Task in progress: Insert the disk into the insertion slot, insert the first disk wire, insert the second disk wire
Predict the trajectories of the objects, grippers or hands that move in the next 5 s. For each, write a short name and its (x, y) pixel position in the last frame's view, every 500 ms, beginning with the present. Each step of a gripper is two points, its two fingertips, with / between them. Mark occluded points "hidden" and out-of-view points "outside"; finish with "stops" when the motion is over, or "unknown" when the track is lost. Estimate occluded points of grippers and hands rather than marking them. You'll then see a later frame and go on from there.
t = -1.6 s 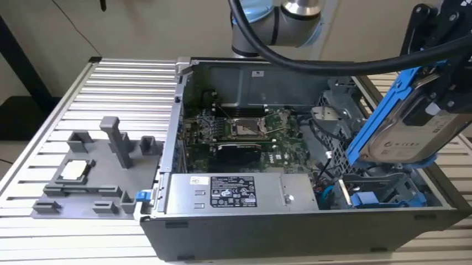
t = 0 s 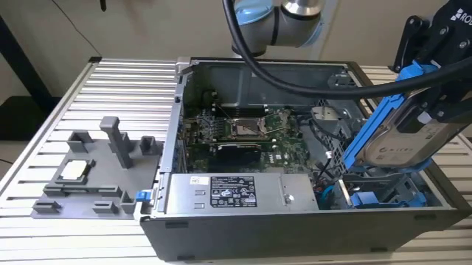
hard disk in blue caddy: (408, 124) (406, 127) (404, 129) (404, 132) (403, 135) (402, 137) (401, 140) (401, 143) (402, 145) (402, 148) (402, 150)
gripper: (396, 115)/(407, 129) (395, 117)/(405, 130) (394, 119)/(404, 133) (393, 122)/(403, 136) (391, 125)/(401, 139) (390, 128)/(400, 141) (390, 130)/(400, 144) (391, 132)/(400, 146) (391, 134)/(400, 147) (391, 136)/(400, 150) (391, 138)/(400, 152)

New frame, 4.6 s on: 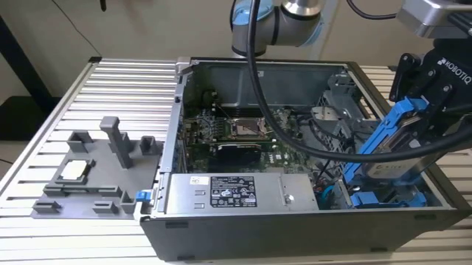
hard disk in blue caddy: (402, 149) (402, 150) (402, 152) (402, 153) (402, 155) (401, 157) (398, 160) (396, 165) (393, 169) (390, 172) (388, 175)
gripper: (391, 137)/(400, 150) (391, 139)/(400, 152) (390, 140)/(399, 154) (390, 141)/(399, 155) (390, 143)/(399, 156) (389, 145)/(398, 158) (386, 148)/(395, 162) (383, 152)/(391, 166) (380, 156)/(388, 169) (377, 160)/(385, 173) (375, 164)/(382, 176)

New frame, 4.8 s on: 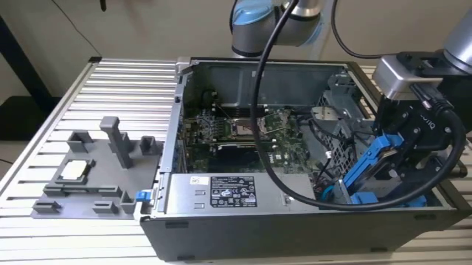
hard disk in blue caddy: (389, 174) (387, 176) (381, 183) (373, 194) (369, 201) stops
gripper: (376, 162)/(383, 175) (374, 164)/(381, 177) (374, 165)/(381, 178) (373, 164)/(381, 178) (376, 159)/(386, 176) (383, 149)/(394, 167) (385, 146)/(396, 163) (387, 140)/(397, 157) (388, 134)/(398, 151) (392, 132)/(403, 149) (392, 130)/(402, 147)

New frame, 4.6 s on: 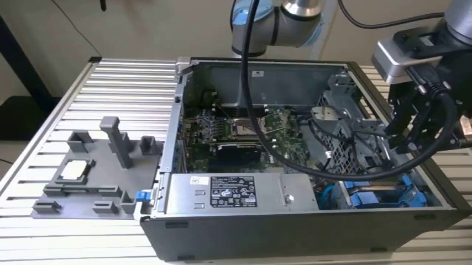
gripper: (393, 132)/(403, 149) (391, 130)/(402, 146) (391, 130)/(403, 146) (390, 132)/(402, 148) (390, 134)/(403, 150) (390, 135)/(403, 150) (390, 136)/(403, 150) (394, 140)/(398, 146) (394, 141)/(398, 145) (395, 142)/(399, 147) (397, 145)/(401, 150)

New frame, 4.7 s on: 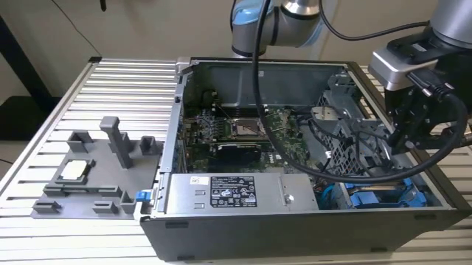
gripper: (396, 143)/(400, 148) (397, 146)/(401, 150) (396, 147)/(401, 152) (396, 148)/(401, 153) (396, 150)/(401, 155) (397, 153)/(401, 158) (397, 156)/(401, 161) (397, 159)/(401, 164) (396, 161)/(400, 167) (396, 164)/(400, 169) (396, 167)/(400, 172)

